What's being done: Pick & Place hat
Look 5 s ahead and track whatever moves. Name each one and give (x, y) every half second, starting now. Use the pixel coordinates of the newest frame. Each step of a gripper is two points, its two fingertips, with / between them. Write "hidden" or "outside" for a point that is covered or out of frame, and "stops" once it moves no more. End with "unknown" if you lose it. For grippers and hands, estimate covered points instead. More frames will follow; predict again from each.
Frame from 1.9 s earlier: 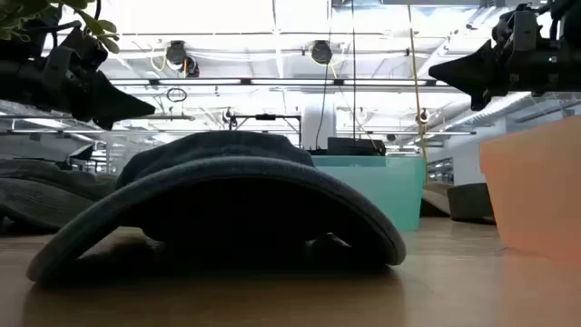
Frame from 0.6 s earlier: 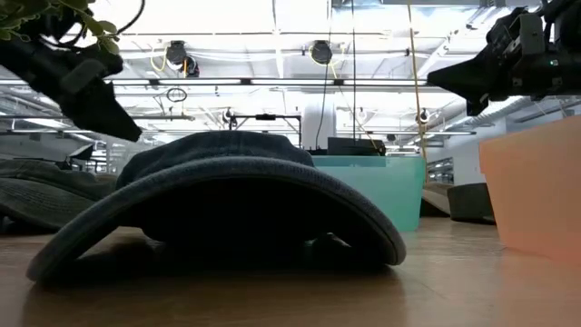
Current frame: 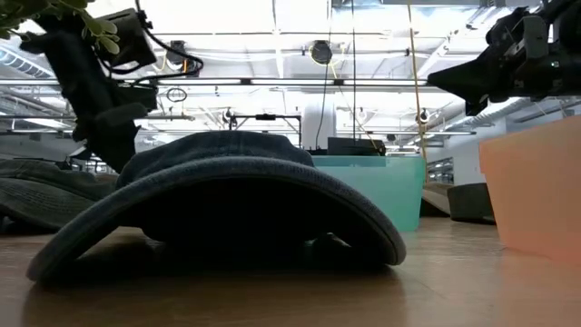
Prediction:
beige cap: hidden hidden hidden hidden hidden hidden (197, 58) (191, 79) (184, 106) (186, 129) (187, 143)
robot's left gripper: (129, 177)/(137, 177) (110, 173)/(116, 180) (115, 187)/(119, 192) (130, 187)/(130, 190) (124, 190)/(124, 190) (135, 143)/(135, 143) (173, 58)/(173, 58) (172, 57)/(172, 57) (176, 94)/(176, 94) (187, 117)/(187, 118) (181, 138)/(180, 140)
robot's right gripper: (431, 107)/(431, 107) (432, 111)/(432, 111) (432, 114)/(432, 114) (433, 121)/(433, 121) (434, 125)/(434, 125) stops

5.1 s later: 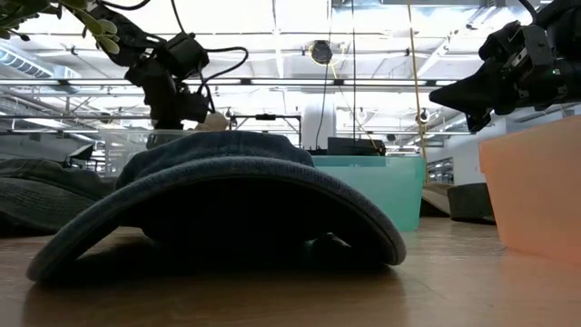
beige cap: (187, 144) (184, 145) (179, 147) (176, 151) (177, 154) hidden hidden hidden hidden hidden hidden
robot's left gripper: (178, 137)/(178, 140) (178, 122)/(177, 129) (170, 111)/(170, 124) (174, 100)/(177, 109) (190, 133)/(193, 139) (197, 116)/(199, 121) (176, 117)/(174, 119) (146, 152)/(141, 159) (131, 150)/(130, 158) (125, 162)/(123, 167) (196, 138)/(197, 138)

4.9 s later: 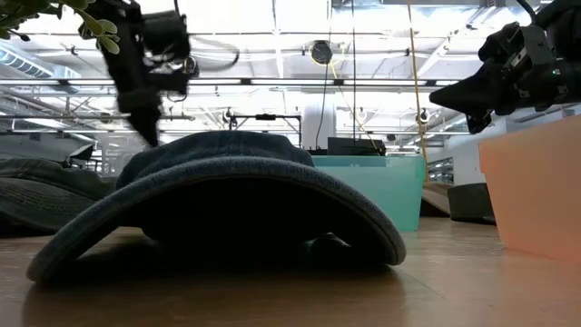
clear plastic bin: (166, 173) (166, 173) (158, 173) stops
robot's left gripper: (170, 151)/(170, 152) (233, 113)/(235, 116) (221, 143)/(223, 149) (223, 110)/(226, 114) (246, 20)/(245, 11) (215, 5)/outside (207, 15)/(204, 4) (207, 18)/(204, 6) (207, 22)/(203, 11) stops
robot's right gripper: (434, 127)/(434, 127) (434, 126)/(434, 126) (432, 114)/(432, 114) (425, 96)/(425, 96) (400, 117)/(406, 120) (412, 165)/(420, 167) (411, 177)/(418, 178) (328, 153)/(335, 156) (292, 153)/(300, 158) (282, 171)/(290, 175) (283, 183)/(292, 186)

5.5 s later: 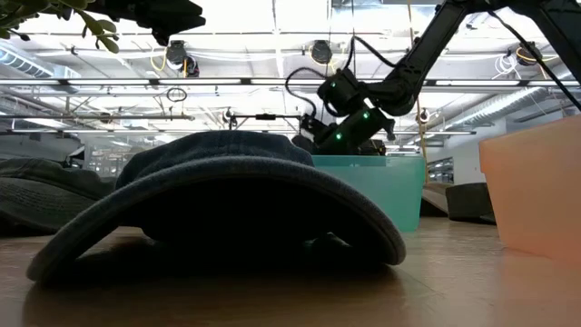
black cap: hidden hidden hidden (320, 160) (360, 117) (411, 64) (483, 25) (532, 22) (554, 23) hidden hidden
robot's left gripper: (207, 22)/(203, 11) (206, 24)/(203, 14) (206, 25)/(203, 15) (206, 27)/(202, 17) (205, 34)/(202, 25) (204, 36)/(202, 27) (203, 39)/(201, 29) (207, 22)/(205, 14) outside outside (211, 5)/outside
robot's right gripper: (289, 182)/(296, 183) (285, 194)/(295, 195) (289, 195)/(291, 195) (292, 155)/(292, 155) (339, 97)/(339, 97) (412, 32)/(411, 32) outside outside outside outside outside

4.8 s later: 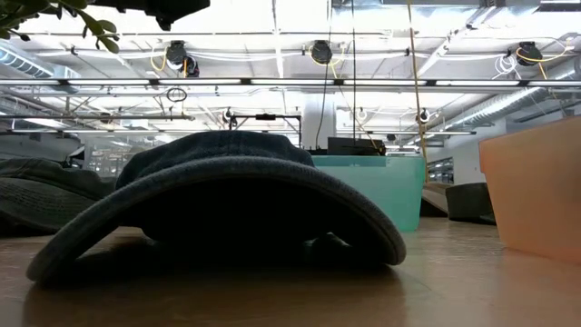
black cap: hidden (510, 25) (392, 65) (315, 143) (310, 158) (305, 173) (304, 177) (303, 182) (301, 189) stops
robot's left gripper: (211, 3)/outside (211, 7)/outside (211, 7)/outside (211, 10)/(210, 0) (211, 11)/(210, 1) (211, 13)/(209, 4) (211, 14)/(209, 5) (211, 14)/(209, 5) (217, 23)/(216, 14) (226, 30)/(226, 21) (226, 30)/(226, 22)
robot's right gripper: outside outside (376, 56)/(376, 56) (310, 116)/(310, 116) (295, 149)/(295, 149) (296, 153)/(295, 154) (298, 142)/(293, 148) (285, 111)/(282, 119) (291, 179)/(289, 182) (292, 164)/(291, 168) (296, 162)/(296, 165)

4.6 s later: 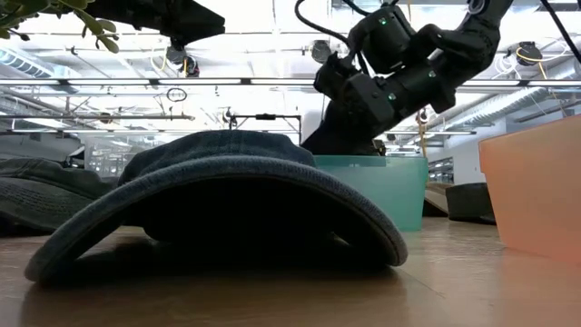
robot's left gripper: (226, 30)/(226, 21) (226, 31)/(226, 22) (226, 24)/(224, 13) (227, 20)/(224, 9) (211, 12)/(205, 0) (202, 10)/outside (200, 29)/(195, 17) (171, 62)/(163, 46) (107, 83)/(92, 67) outside outside
robot's right gripper: (293, 167)/(293, 170) (296, 129)/(297, 134) (407, 109)/(403, 120) (408, 136)/(418, 134) (414, 171)/(425, 173) (412, 179)/(422, 181) (404, 158)/(409, 166) (395, 114)/(391, 129) (386, 80)/(379, 98) (389, 87)/(382, 105) (393, 95)/(384, 109)

